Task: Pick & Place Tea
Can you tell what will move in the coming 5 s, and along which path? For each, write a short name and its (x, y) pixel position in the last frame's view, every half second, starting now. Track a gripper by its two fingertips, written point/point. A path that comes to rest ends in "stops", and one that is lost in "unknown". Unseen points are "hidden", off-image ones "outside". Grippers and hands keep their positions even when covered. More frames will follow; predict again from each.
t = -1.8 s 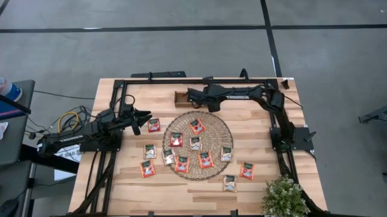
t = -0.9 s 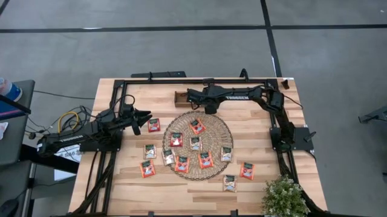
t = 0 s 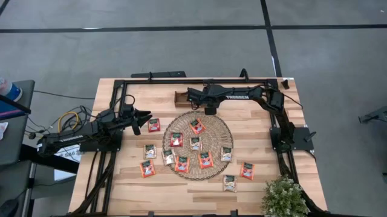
robot's left gripper: (151, 113)/(152, 116) (151, 113)/(152, 116) (151, 112)/(152, 116) (151, 112)/(152, 115) (151, 111)/(151, 115) (155, 108)/(156, 112) (174, 114)/(176, 119) (175, 122)/(176, 126) (175, 126)/(177, 130) (176, 128)/(177, 133) (176, 131)/(177, 136)
robot's right gripper: (209, 96)/(209, 93) (211, 89)/(211, 85) (226, 85)/(226, 82) (241, 94)/(242, 92) (242, 109)/(243, 107) (245, 110)/(245, 108) (253, 110)/(253, 108) (250, 117)/(250, 115) (250, 120)/(250, 117) (244, 121)/(243, 119) (243, 121)/(243, 119)

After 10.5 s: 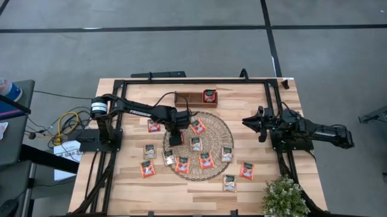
red tea packet: (177, 138) (177, 138) (181, 135) hidden hidden hidden hidden hidden hidden (201, 99) (201, 99)
robot's left gripper: (177, 132)/(178, 136) (177, 134)/(177, 134) (179, 129)/(179, 129) (185, 116)/(185, 116) (193, 102)/(193, 102) (195, 96)/(195, 96) stops
robot's right gripper: (242, 123)/(242, 121) (242, 123)/(242, 121) (242, 123)/(242, 121) (242, 123)/(242, 121) (242, 123)/(242, 121) (243, 119)/(243, 117) (246, 107)/(246, 106) (236, 106)/(236, 104) (211, 102)/(214, 96) (201, 104)/(204, 97) (198, 103)/(200, 97)

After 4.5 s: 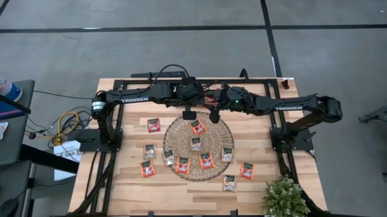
red tea packet: (201, 99) (201, 99) (201, 99) (201, 99) (202, 99) (203, 99) (204, 97) (205, 95) (209, 93) (206, 94) (209, 92)
robot's left gripper: (197, 98)/(197, 98) (197, 98)/(197, 98) (198, 99)/(198, 99) (199, 98)/(199, 98) (199, 97)/(199, 97) (199, 97)/(199, 97) (196, 91)/(196, 91) (186, 96)/(186, 96) (186, 104)/(186, 104) (181, 105)/(181, 105) (166, 103)/(166, 103)
robot's right gripper: (201, 104)/(204, 97) (198, 103)/(200, 97) (199, 100)/(200, 97) (201, 98)/(201, 98) (201, 97)/(201, 97) (201, 97)/(201, 97) (201, 96)/(201, 96) (206, 87)/(206, 87) (210, 87)/(210, 87) (206, 89)/(206, 89) (209, 85)/(209, 85)

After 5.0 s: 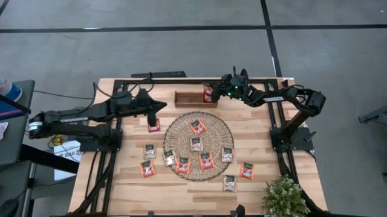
robot's left gripper: (166, 103)/(166, 103) (164, 105)/(164, 105) (164, 106)/(164, 106) (164, 106)/(164, 106) (164, 107)/(164, 107) (164, 107)/(164, 107) (164, 107)/(164, 107) (163, 111)/(163, 111) (162, 114)/(162, 114) stops
robot's right gripper: (209, 85)/(209, 85) (212, 89)/(212, 89) (210, 90)/(210, 90) (209, 92)/(209, 92) (210, 92)/(210, 92) (209, 93)/(211, 91) (207, 91)/(209, 89) (198, 95)/(199, 92) (215, 102)/(215, 99) (233, 108)/(234, 105) (239, 113)/(240, 111)

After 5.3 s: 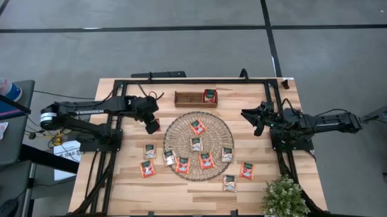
robot's left gripper: (155, 117)/(155, 117) (155, 119)/(155, 119) (159, 123)/(159, 123) (160, 127)/(160, 127) (161, 124)/(161, 124) (160, 121)/(162, 126) (156, 114)/(157, 120) (155, 117)/(156, 123) (157, 117)/(157, 123) (152, 119)/(153, 124) (152, 119)/(154, 124)

